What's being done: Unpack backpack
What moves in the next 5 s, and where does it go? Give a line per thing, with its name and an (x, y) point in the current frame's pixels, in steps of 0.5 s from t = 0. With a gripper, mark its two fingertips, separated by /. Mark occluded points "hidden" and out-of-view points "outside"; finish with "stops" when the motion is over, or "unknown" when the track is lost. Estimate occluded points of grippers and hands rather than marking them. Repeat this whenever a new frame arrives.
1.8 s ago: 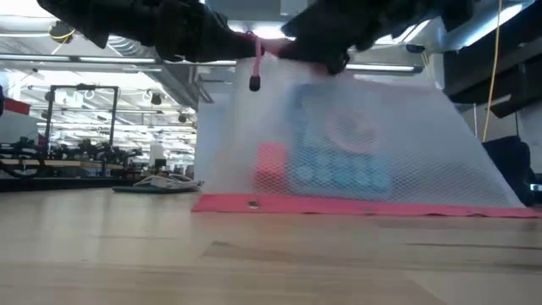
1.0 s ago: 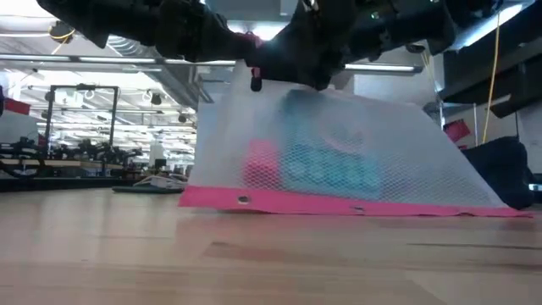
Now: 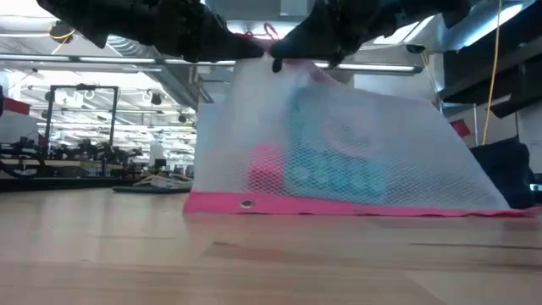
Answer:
white mesh pouch with pink zipper: (339, 142) (341, 141) (343, 140) (344, 139) (348, 137) (354, 138) (362, 132) (364, 132) (361, 137) (356, 138) (347, 139)
small pink box: (266, 169) (268, 167) (270, 165) (273, 164) (279, 170) (286, 170) (294, 167) (296, 167) (293, 169) (287, 169) (272, 169)
teal calculator: (336, 146) (338, 145) (341, 144) (342, 142) (341, 143) (348, 143) (353, 135) (355, 135) (352, 140) (347, 144) (334, 149)
pink tape roll in purple packet: (349, 136) (352, 134) (355, 132) (356, 131) (352, 133) (359, 133) (366, 129) (368, 128) (366, 131) (366, 132) hidden
left gripper: (263, 53)/(260, 47) (264, 53)/(260, 47) (264, 53)/(261, 47) (264, 53)/(261, 47) (263, 55)/(260, 49) (263, 56)/(260, 50) (264, 58)/(261, 52) (263, 64)/(260, 58) (262, 72)/(258, 66) (260, 72)/(257, 66) (256, 71)/(253, 65)
right gripper: (269, 53)/(272, 48) (283, 51)/(286, 47) (297, 50)/(299, 46) (311, 54)/(313, 50) (319, 57)/(321, 53) (332, 42)/(334, 37) (362, 29)/(364, 25) (387, 33)/(389, 28) (409, 50)/(411, 46) (422, 61)/(424, 57) (416, 61)/(418, 56)

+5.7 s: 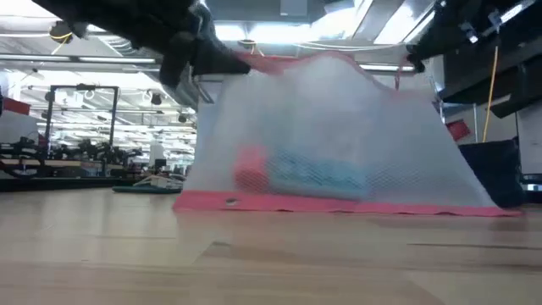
white mesh pouch with pink zipper: (335, 141) (297, 119) (270, 109) (246, 102) (223, 91) (215, 86) (206, 101) (200, 120) (195, 139) (143, 135) (108, 171)
small pink box: (251, 168) (215, 141) (204, 126) (200, 114) (180, 90) (178, 86) (172, 104) (175, 124) (179, 143) hidden (161, 197)
teal calculator: (315, 157) (278, 128) (269, 128) (268, 136) (233, 122) (219, 125) (212, 153) (212, 163) (212, 174) (209, 180) (202, 188)
pink tape roll in purple packet: hidden (274, 140) (266, 142) (257, 146) (211, 136) (198, 135) (189, 158) hidden hidden hidden hidden
left gripper: (251, 69)/(247, 64) (233, 42)/(230, 37) (228, 22)/(225, 18) (226, 5)/(223, 1) (225, 0)/(222, 0) (235, 2)/(232, 1) (241, 15)/(237, 10) (233, 51)/(230, 46) (225, 86)/(223, 81) (231, 79)/(208, 72) (224, 97)/(208, 87)
right gripper: (406, 59)/(409, 55) (361, 33)/(363, 29) (334, 45)/(337, 41) (313, 66)/(316, 63) (293, 70)/(295, 67) (284, 104)/(287, 100) (282, 128)/(285, 125) (282, 126)/(286, 125) (281, 123)/(287, 126) (275, 105)/(283, 110) (279, 116)/(287, 121)

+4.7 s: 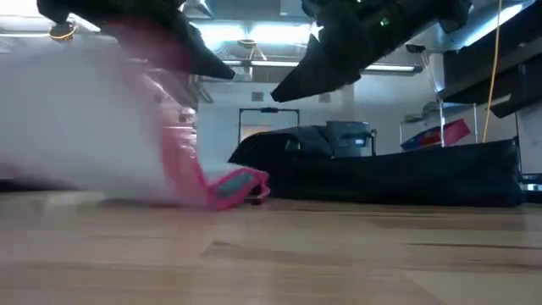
white mesh pouch with pink zipper: (110, 131) (106, 198) (100, 187) (107, 186) (120, 164) (123, 160) (123, 163) (129, 166) (150, 173) (169, 227) (169, 227)
small pink box: hidden (161, 197) (159, 192) (169, 190) (175, 191) (179, 191) (183, 191) (217, 186) (300, 144) (262, 56) hidden
teal calculator: (207, 184) (199, 191) (193, 188) (208, 186) (219, 186) (224, 187) (228, 188) (234, 188) (247, 190) (301, 207) (301, 207)
pink tape roll in purple packet: hidden hidden (127, 180) (146, 185) (156, 187) (159, 188) (163, 189) (173, 189) (190, 186) hidden hidden
left gripper: (234, 75)/(196, 66) (217, 111)/(216, 101) (139, 153)/(152, 147) (122, 166)/(138, 162) (147, 149)/(154, 145) (156, 148)/(161, 144) (162, 150)/(167, 146) (165, 152)/(170, 148) (171, 150)/(172, 147) (203, 144)/(180, 141) (177, 158)/(170, 152)
right gripper: (271, 95)/(279, 102) (284, 130)/(292, 134) (247, 179)/(263, 183) (209, 179)/(220, 184) (179, 153)/(195, 160) (170, 179)/(189, 172) (171, 191)/(190, 180) (218, 191)/(225, 180) (317, 147)/(297, 134) (266, 54)/(264, 34) (225, 116)/(234, 105)

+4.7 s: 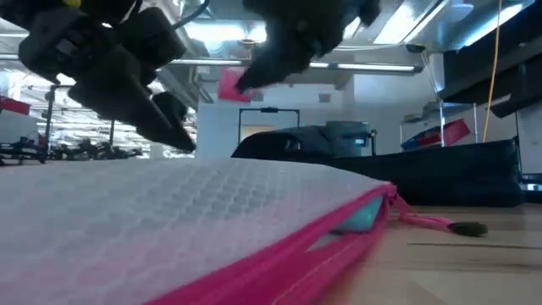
teal calculator: (301, 207) (301, 207) (301, 207) (301, 207) (301, 207) (301, 207) (301, 207) (301, 207) (301, 207) (296, 207) (273, 207)
left gripper: (194, 149)/(178, 144) (166, 163)/(165, 157) (138, 177)/(152, 170) (143, 172)/(152, 167) (151, 161)/(156, 158) (149, 160)/(139, 161) (145, 160)/(116, 167) (150, 148)/(129, 158) (141, 116)/(152, 138) (138, 116)/(152, 136) (159, 110)/(169, 119)
right gripper: (237, 88)/(246, 75) (217, 134)/(227, 125) (196, 180)/(207, 176) (187, 174)/(203, 173) (189, 149)/(200, 150) (234, 142)/(233, 136) (289, 116)/(277, 106) (323, 92)/(316, 86) (355, 128)/(344, 120) (410, 192)/(389, 184) (385, 213)/(341, 212)

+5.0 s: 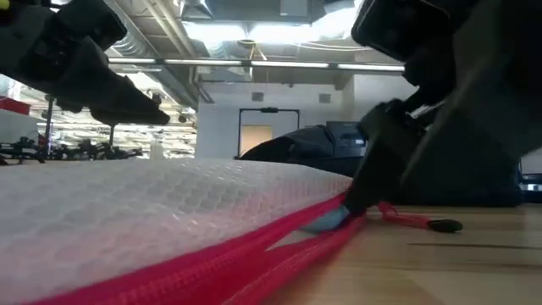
white mesh pouch with pink zipper: (161, 227) (203, 212) (203, 219) (203, 226) (203, 233) stops
left gripper: (159, 110)/(169, 119) (175, 113)/(179, 124) (178, 109)/(179, 125) (180, 106)/(180, 126) (182, 103)/(180, 127) (182, 96)/(182, 121) (183, 90)/(183, 116) (183, 85)/(185, 111) (183, 86)/(185, 111) (182, 86)/(186, 107) (165, 106)/(166, 117)
right gripper: (385, 213)/(341, 212) (318, 182)/(296, 169) (314, 185)/(293, 173) (310, 187)/(290, 176) (307, 190)/(286, 179) stops

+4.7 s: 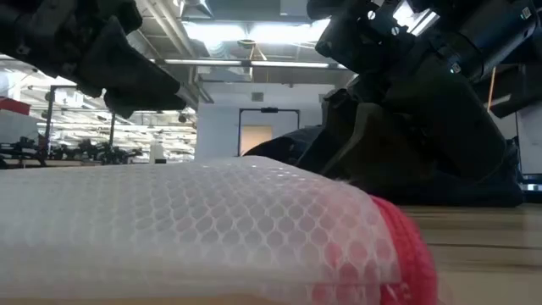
white mesh pouch with pink zipper: (203, 233) (203, 233) (207, 231) (225, 223) (244, 214) (246, 197) (219, 178) (236, 188) (265, 218) (271, 225) (271, 226)
left gripper: (180, 86)/(186, 105) (155, 118)/(152, 125) (133, 147)/(126, 144) (120, 163)/(129, 160) (108, 178)/(133, 175) (97, 191)/(135, 188) (97, 191)/(135, 188) (101, 193)/(135, 188) (113, 196)/(135, 190) stops
right gripper: (307, 190)/(286, 179) (307, 190)/(286, 179) (306, 187)/(286, 176) (303, 172)/(286, 162) (300, 157)/(286, 148) (291, 136)/(279, 127) (255, 125)/(248, 117) (283, 143)/(268, 132) (350, 168)/(318, 152) (449, 192)/(384, 177) (456, 185)/(415, 165)

